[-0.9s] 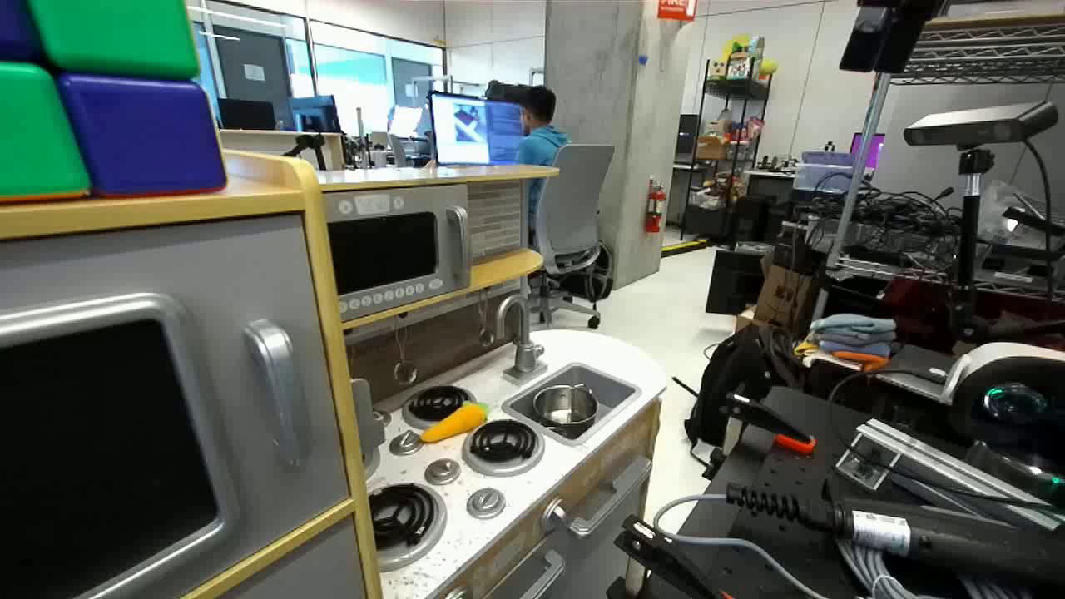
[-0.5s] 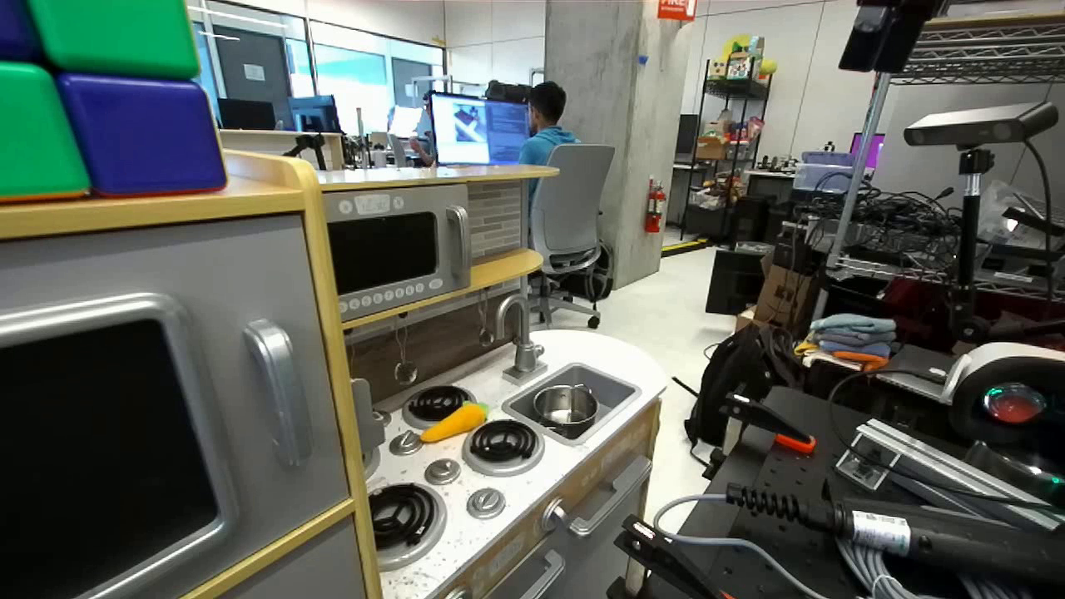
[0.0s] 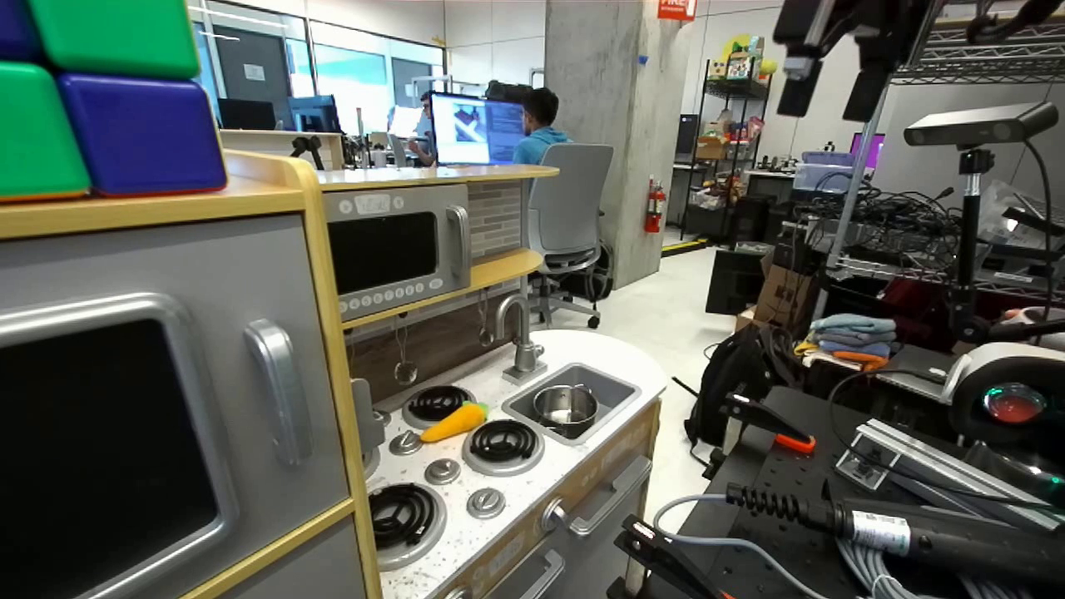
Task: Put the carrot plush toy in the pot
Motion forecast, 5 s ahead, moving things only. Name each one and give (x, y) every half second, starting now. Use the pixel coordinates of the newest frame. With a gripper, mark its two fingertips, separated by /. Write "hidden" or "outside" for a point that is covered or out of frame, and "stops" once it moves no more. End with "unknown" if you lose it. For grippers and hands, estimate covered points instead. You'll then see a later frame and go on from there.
gripper: (852, 122)/(791, 119) (740, 211)/(663, 203) (678, 234)/(604, 222) (643, 249)/(575, 227) (590, 309)/(545, 281) (546, 376)/(509, 348) (531, 389)/(495, 360) (532, 423)/(498, 393) (495, 430)/(467, 395) (475, 421)/(451, 384) (469, 433)/(448, 396)

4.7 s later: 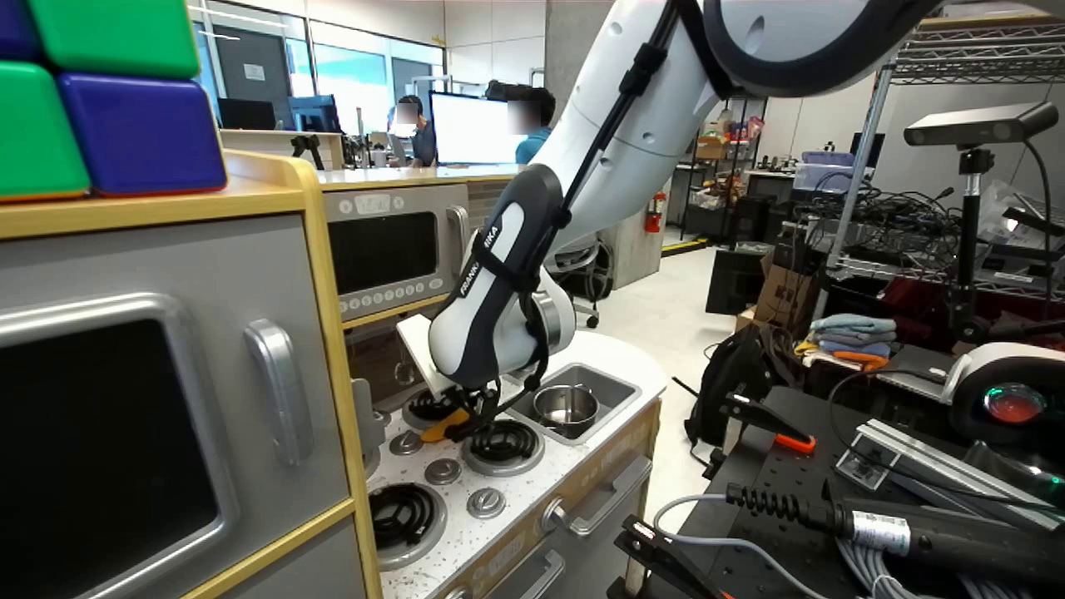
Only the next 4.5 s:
orange carrot plush toy: (456, 421) (454, 418) (452, 414) (467, 396) (524, 364) (557, 352) (564, 361) (566, 377) (564, 399) (562, 414)
gripper: (472, 426)/(450, 389) (463, 433)/(448, 405) (454, 423)/(451, 417) (470, 394)/(469, 391) (543, 351)/(542, 349) (549, 354)/(548, 352) (558, 363)/(557, 361) (561, 367)/(561, 362) (586, 375)/(581, 360) (630, 349)/(605, 340)

